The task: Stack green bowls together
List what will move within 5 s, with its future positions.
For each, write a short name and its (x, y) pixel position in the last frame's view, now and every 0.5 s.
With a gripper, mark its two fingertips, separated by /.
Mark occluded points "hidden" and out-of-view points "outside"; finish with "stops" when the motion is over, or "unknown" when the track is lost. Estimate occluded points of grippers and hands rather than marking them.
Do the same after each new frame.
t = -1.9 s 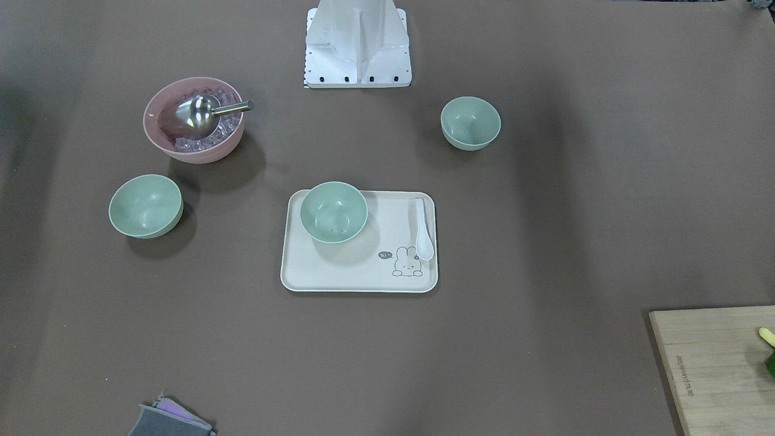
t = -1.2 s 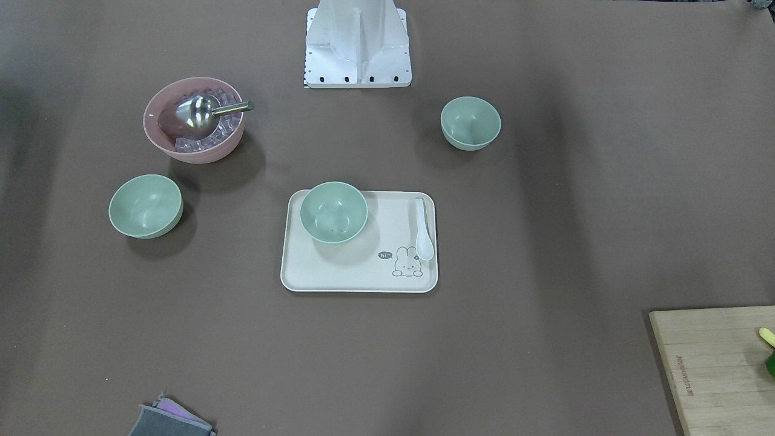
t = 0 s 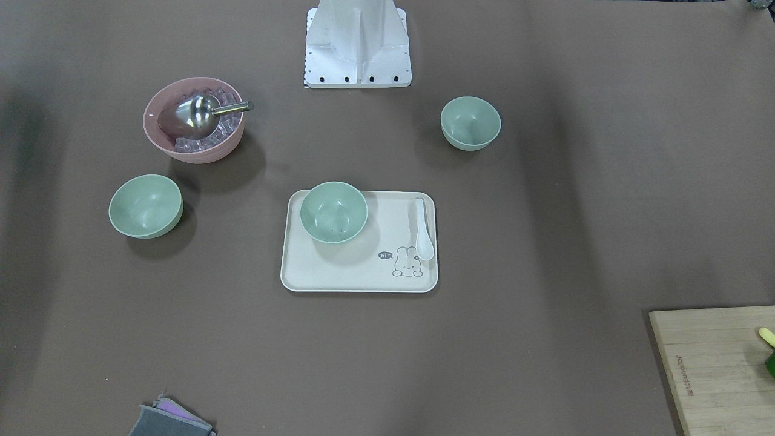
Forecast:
robot's left gripper: outside outside outside outside outside outside outside outside/(757, 202) (734, 229)/(685, 216) (642, 211)/(604, 201) (544, 180)/(508, 171)
robot's right gripper: outside outside outside outside outside outside outside outside outside outside (22, 238)/outside

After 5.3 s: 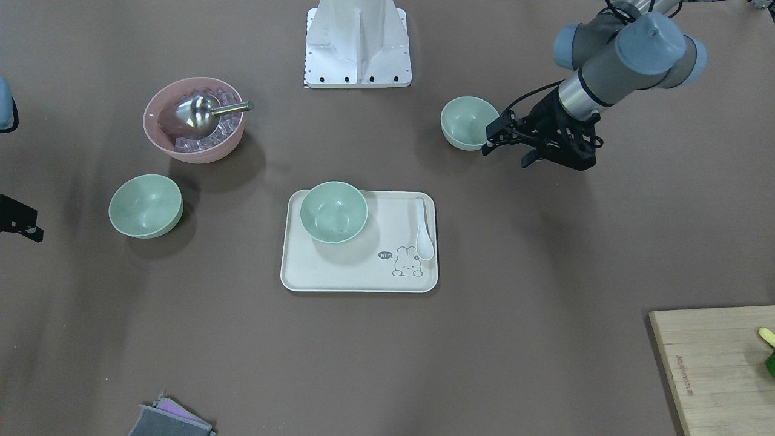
light green bowl: (470, 124) (470, 124) (470, 124) (470, 124) (469, 123) (468, 122) (459, 121) (442, 120) (430, 122) (419, 125) (408, 134)
robot's left gripper: (519, 166)/(483, 154) (505, 158)/(470, 148) (514, 147)/(479, 137) (507, 136)/(477, 127) (497, 135)/(483, 130) (492, 131)/(490, 131) (495, 125)/(494, 125) (476, 129)/(475, 129) (448, 132)/(446, 132) (447, 135)/(446, 135) (441, 140)/(440, 140)
robot's right gripper: (38, 238)/outside (62, 235)/(9, 250) (70, 235)/(16, 251) (74, 237)/(21, 254) (76, 240)/(22, 256) (76, 241)/(23, 257) (90, 240)/(39, 260) (98, 221)/(53, 244) (126, 210)/(86, 231) (138, 205)/(104, 225) (125, 213)/(122, 215)

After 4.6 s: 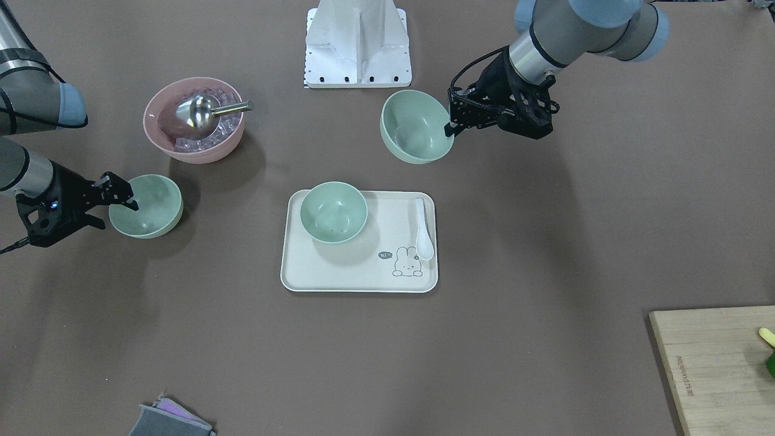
light green bowl: (417, 126) (405, 137) (393, 148) (374, 161) (355, 174) (338, 187) (337, 190) (336, 192) (331, 201) (332, 205) (334, 208)
light green bowl: (145, 206) (141, 202) (136, 200) (130, 210) (123, 220) (117, 229) stops
robot's left gripper: (447, 136)/(446, 135) (435, 145)/(433, 144) (426, 153)/(424, 153) (412, 163)/(411, 163) (379, 188)/(378, 188) (367, 191)/(366, 191) (364, 192)/(362, 192) (364, 198)/(363, 197) (361, 205)/(359, 205) (361, 206)/(360, 206) (378, 209)/(357, 204)
robot's right gripper: (136, 206)/(110, 222) (124, 213)/(123, 214) (112, 216)/(111, 217) (86, 237)/(84, 237) (91, 244)/(89, 245) stops

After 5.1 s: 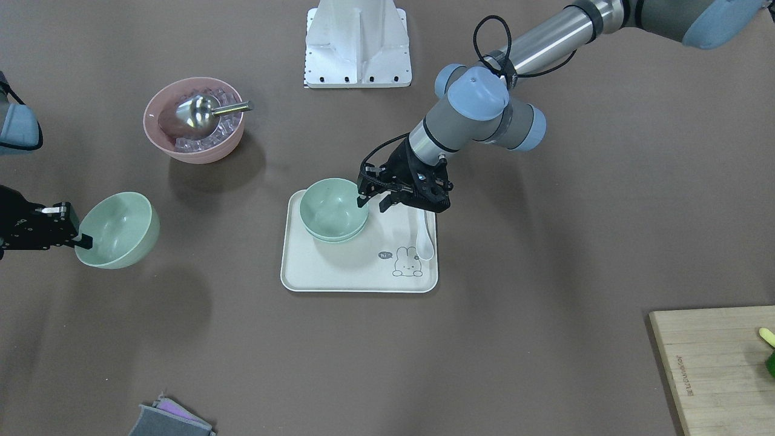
light green bowl: (117, 229) (157, 224) (240, 206) (301, 195) (326, 192) (326, 194) (327, 196) (331, 202) stops
robot's left gripper: (380, 209)/(356, 203) (399, 213)/(360, 204) (458, 225)/(420, 220) (481, 229)/(443, 226) (484, 231)/(446, 228) (484, 232)/(447, 230) (485, 232)/(447, 230) (485, 232)/(447, 230) (534, 247)/(497, 248) (714, 277)/(668, 282) outside
robot's right gripper: (92, 244)/(90, 245) (114, 247)/(112, 248) (205, 221)/(203, 221) (293, 206)/(291, 206) (300, 204)/(298, 205) (301, 204)/(299, 204) (301, 203)/(298, 204) (312, 201)/(279, 209) (276, 214)/(236, 221) (171, 253)/(130, 255) (18, 266)/outside

